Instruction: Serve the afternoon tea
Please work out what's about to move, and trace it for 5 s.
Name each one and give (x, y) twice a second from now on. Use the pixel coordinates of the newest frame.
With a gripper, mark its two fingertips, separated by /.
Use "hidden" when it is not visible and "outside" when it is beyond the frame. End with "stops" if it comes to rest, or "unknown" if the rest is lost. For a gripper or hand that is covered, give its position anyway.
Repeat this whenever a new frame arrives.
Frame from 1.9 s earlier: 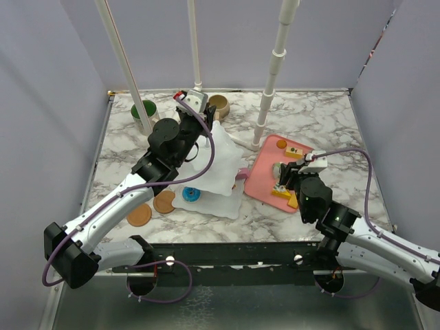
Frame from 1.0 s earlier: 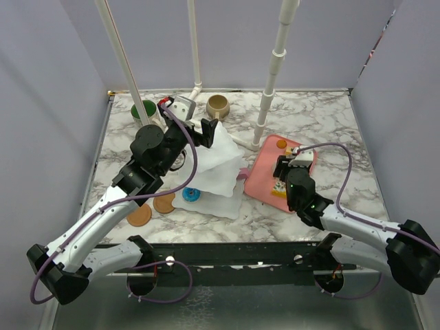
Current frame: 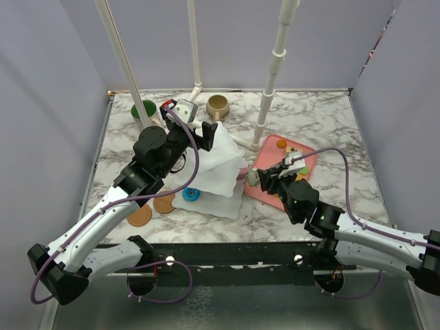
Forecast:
green donut: (253, 177) (239, 187) (225, 197) (214, 204) stops
robot's right gripper: (260, 169)/(270, 166) (245, 195)/(254, 191) (223, 206)/(232, 200) (211, 206)/(219, 199) (210, 203)/(218, 196) (207, 205)/(219, 196) (207, 206)/(219, 196) (216, 205)/(230, 193) (243, 199)/(259, 191) (269, 193)/(287, 192) (279, 187)/(298, 189)

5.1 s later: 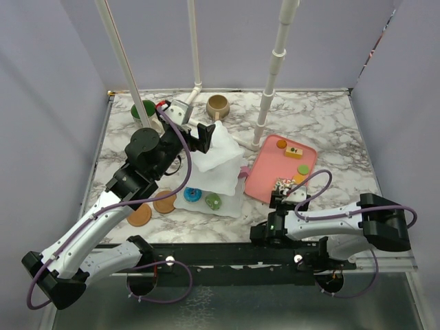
metal tongs with white tips: hidden hidden hidden hidden hidden (330, 126) (313, 141) (304, 143) (299, 145) (300, 145) (304, 146)
robot's left gripper: (190, 112)/(215, 125) (193, 112)/(218, 125) (195, 111)/(221, 124) (197, 111)/(222, 125) (199, 110)/(223, 125) (201, 109)/(225, 125) (203, 106)/(226, 123) (201, 107)/(225, 125) (208, 110)/(230, 128) (211, 111)/(232, 129) (217, 113)/(236, 135)
robot's right gripper: (280, 186)/(299, 188) (288, 161)/(307, 169) (318, 131)/(333, 147) (332, 114)/(344, 133) (353, 98)/(360, 119) (351, 94)/(359, 114) (347, 87)/(358, 109) (333, 79)/(354, 93) (310, 145)/(327, 153) (308, 147)/(315, 151) (311, 151)/(311, 151)

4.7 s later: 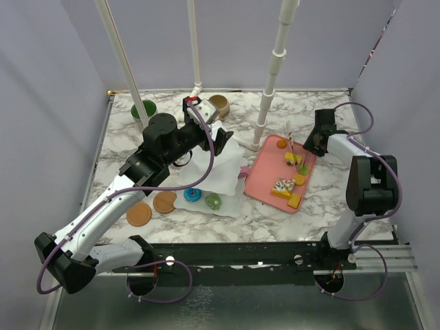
metal tongs with white tips: (300, 145) (306, 146) (311, 147) (312, 148) (313, 149) (313, 149) (315, 145) (310, 153) (295, 175) (290, 180) (290, 181)
robot's left gripper: (213, 112)/(234, 132) (222, 119)/(237, 144) (242, 125)/(247, 156) (238, 129)/(243, 160) (227, 127)/(237, 160) (224, 122)/(236, 157) (223, 120)/(235, 156) (229, 125)/(238, 161) (260, 149)/(257, 181) (278, 163)/(264, 188) (278, 166)/(264, 183)
robot's right gripper: (308, 149)/(313, 153) (317, 139)/(317, 139) (320, 153)/(320, 153) (307, 145)/(315, 148) (309, 136)/(318, 141) (307, 140)/(312, 142) (311, 141)/(311, 141) (293, 140)/(294, 140) (284, 176)/(284, 176) (277, 184)/(277, 184) (275, 187)/(275, 187)

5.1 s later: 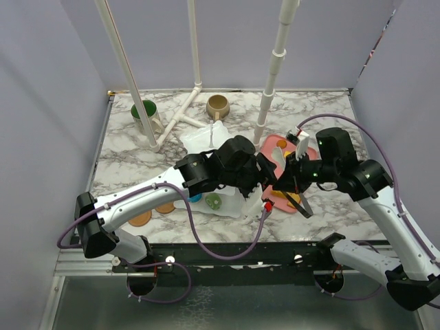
metal tongs with white tips: (289, 181) (287, 180) (291, 166) (305, 134) (311, 114) (307, 113) (303, 111) (302, 109) (301, 108) (301, 111) (301, 113)
robot's left gripper: (277, 169)/(264, 183) (272, 173)/(268, 177) (276, 166)/(274, 172) (288, 137)/(291, 144) (289, 128)/(293, 135) (285, 124)/(289, 130) (284, 124)/(289, 130) (283, 123)/(288, 130) (283, 122)/(297, 146) (281, 125)/(294, 154) (282, 120)/(297, 147)
robot's right gripper: (274, 187)/(274, 187) (272, 187)/(273, 186) (278, 157)/(299, 147) (305, 118)/(332, 113) (287, 112)/(312, 107) (274, 116)/(298, 109) (275, 118)/(294, 110) (276, 117)/(286, 111) (281, 114)/(291, 110) (286, 117)/(296, 115) (282, 117)/(290, 114)

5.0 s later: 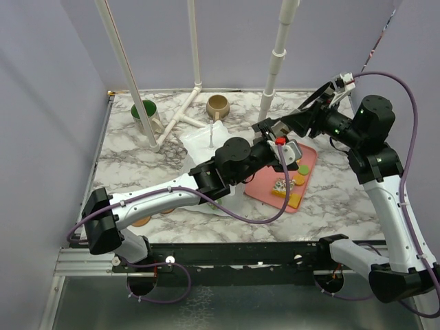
metal tongs with white tips: (301, 113) (302, 117) (289, 140) (276, 160) (271, 164) (271, 165) (271, 164) (270, 162) (272, 156) (275, 146) (283, 137)
yellow rectangular cake: (292, 158) hidden hidden (296, 157) (296, 159) hidden (298, 162) (297, 161) (298, 154) stops
robot's left gripper: (282, 120)/(297, 148) (280, 119)/(294, 142) (276, 117)/(287, 134) (283, 132)/(284, 133) (284, 127)/(286, 131) (282, 126)/(285, 133) (280, 131)/(283, 138) (278, 129)/(280, 136) (277, 130)/(280, 137) (273, 131)/(279, 143) (277, 130)/(285, 145)
robot's right gripper: (282, 117)/(290, 114) (281, 127)/(288, 122) (283, 135)/(290, 128) (284, 135)/(290, 128) (287, 132)/(299, 133) (275, 154)/(285, 159) (269, 147)/(279, 154) (268, 147)/(274, 152) (273, 141)/(273, 142) (283, 129)/(283, 129) (291, 116)/(291, 116)

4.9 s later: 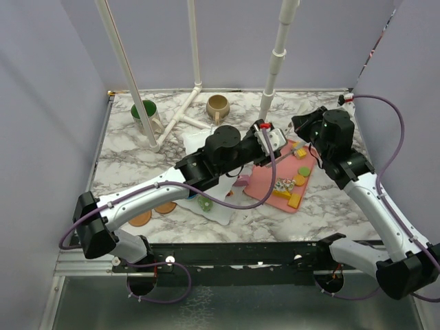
metal tongs with white tips: (283, 138) (280, 136) (278, 135) (279, 135) (280, 133) (280, 131) (279, 125) (277, 116) (276, 110) (276, 104) (275, 98)
robot's left gripper: (275, 131)/(283, 146) (278, 126)/(287, 138) (269, 120)/(278, 130) (271, 124)/(272, 125) (276, 118)/(276, 118) (283, 114)/(284, 115) (281, 128)/(281, 129) (280, 110)/(280, 110) (279, 104)/(279, 104) (265, 82)/(265, 83) (267, 84)/(267, 84)
robot's right gripper: (294, 119)/(294, 119) (280, 114)/(280, 114) (279, 115)/(279, 115) (275, 115)/(278, 116) (279, 104)/(295, 110) (286, 97)/(306, 91) (306, 92)/(328, 79) (314, 118)/(332, 103) (276, 132)/(289, 115) (272, 114)/(284, 105) (271, 103)/(276, 99)

